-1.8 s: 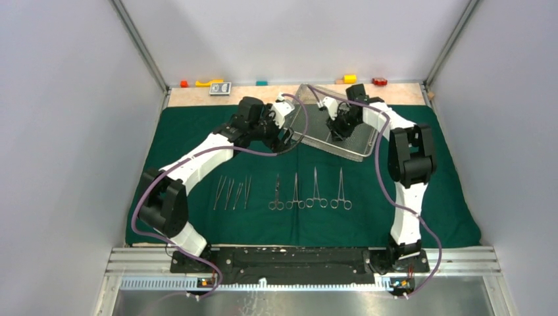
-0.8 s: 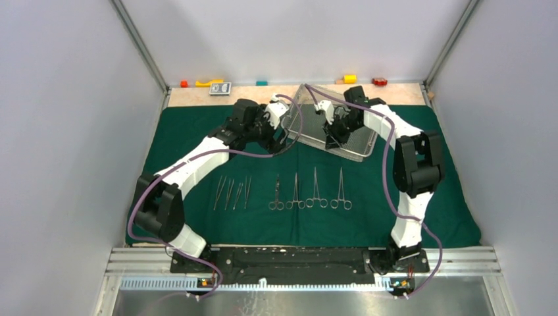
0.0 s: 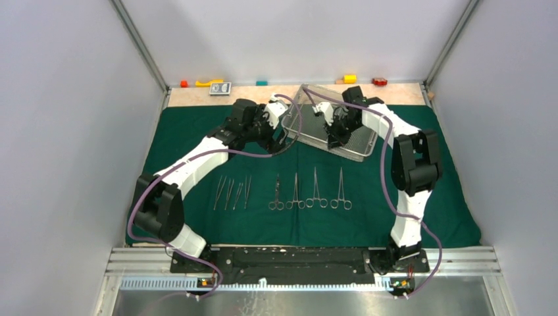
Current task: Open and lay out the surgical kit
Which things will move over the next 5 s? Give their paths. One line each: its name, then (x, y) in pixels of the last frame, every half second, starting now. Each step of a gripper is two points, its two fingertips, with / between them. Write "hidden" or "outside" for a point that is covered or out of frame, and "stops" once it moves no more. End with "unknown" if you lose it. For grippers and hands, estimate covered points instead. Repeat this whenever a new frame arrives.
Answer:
wire mesh metal tray: (334, 122) (339, 120) (343, 127) (345, 124) (346, 120) stops
robot's right gripper: (329, 146)/(329, 146) (341, 134)/(341, 134) (345, 155)/(345, 155) (348, 149)/(348, 149) (350, 148)/(351, 145) (342, 119)/(348, 109) (336, 109)/(342, 102) (334, 105)/(339, 98) (334, 104)/(336, 101) stops

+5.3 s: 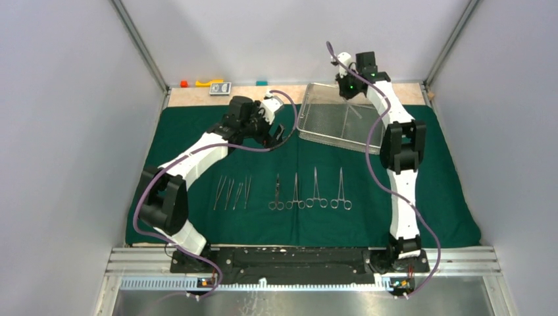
steel scalpel handle: (353, 108) (355, 110) (358, 128) (363, 149) (368, 169) (368, 187) (368, 194) (369, 190) stops
robot's left gripper: (267, 126)/(282, 141) (266, 124)/(282, 139) (260, 113)/(279, 129) (259, 116)/(278, 132) (259, 120)/(277, 136) (258, 126)/(275, 143) (258, 124)/(276, 141) (259, 123)/(276, 140) (261, 123)/(278, 141) stops
robot's right gripper: (340, 94)/(340, 94) (347, 91)/(347, 91) (361, 122)/(361, 122) (367, 120)/(367, 120) (374, 149)/(374, 149) (371, 174)/(371, 174) (369, 179)/(369, 179) (366, 172)/(366, 172) (368, 168)/(368, 168) (369, 168)/(369, 168) (371, 171)/(371, 171)

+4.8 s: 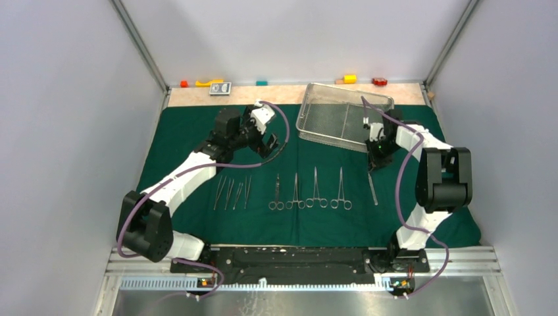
robot's right gripper: (369, 171)/(369, 171) (372, 170)/(372, 170) (371, 171)/(371, 171) (369, 171)/(372, 171) (370, 146)/(379, 145) (362, 114)/(370, 113) (340, 106)/(346, 103) (339, 103)/(346, 100) stops

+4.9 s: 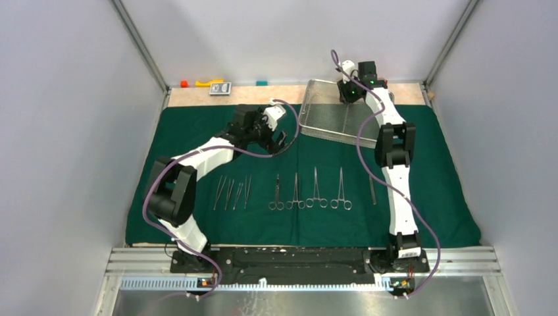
robot's right gripper: (341, 100)/(345, 97) (344, 101)/(344, 101) (344, 101)/(349, 99) (343, 90)/(350, 86) (342, 99)/(348, 95) (343, 97)/(349, 94) (346, 98)/(347, 98) (346, 101)/(346, 101) (340, 101)/(343, 99) stops

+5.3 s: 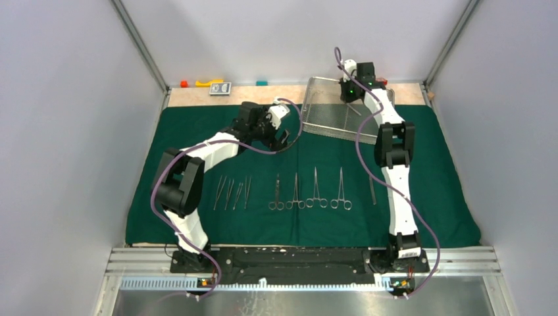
steel scalpel handle: (352, 107) (352, 113) (352, 113) (352, 113) (352, 113) (353, 113) (362, 113) (375, 113) (373, 109) (370, 104) (368, 102)
robot's left gripper: (274, 128)/(288, 144) (274, 130)/(287, 146) (273, 130)/(287, 146) (273, 130)/(287, 146) (273, 130)/(287, 146) (273, 130)/(287, 146) (273, 130)/(287, 146) (275, 125)/(289, 142) (283, 123)/(295, 138) (322, 107)/(331, 119) (349, 102)/(358, 111)
robot's right gripper: (341, 98)/(341, 98) (346, 103)/(346, 103) (346, 101)/(349, 100) (346, 98)/(349, 97) (345, 103)/(348, 102) (346, 103)/(346, 103) (357, 102)/(357, 102) (370, 98)/(370, 98) (369, 96)/(369, 96) (369, 90)/(369, 90) (368, 91)/(368, 91)

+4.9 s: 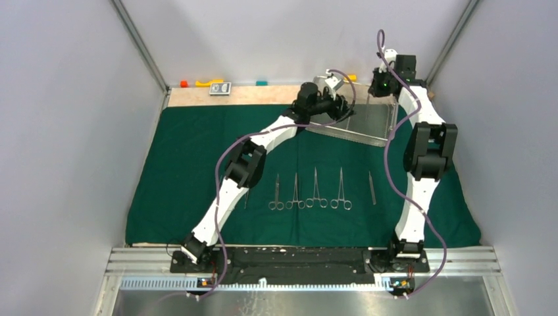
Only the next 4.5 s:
steel scalpel handle: (368, 101) (367, 104) (364, 108) (362, 111) (361, 111) (362, 110) (369, 108) (381, 115) (388, 170) (384, 186)
robot's left gripper: (349, 102)/(357, 111) (355, 106)/(364, 112) (359, 104)/(369, 111) (358, 102)/(369, 110) (364, 107)/(367, 109) (367, 108)/(367, 108) (374, 102)/(374, 102) (386, 101)/(386, 101) (394, 168)/(394, 168) (390, 177)/(390, 177)
robot's right gripper: (368, 90)/(368, 90) (367, 93)/(367, 93) (364, 99)/(364, 99) (362, 104)/(362, 104) (361, 105)/(361, 105) (362, 105)/(362, 105) (367, 92)/(375, 90) (399, 75)/(411, 73) (396, 112)/(407, 112) (401, 125)/(411, 124)

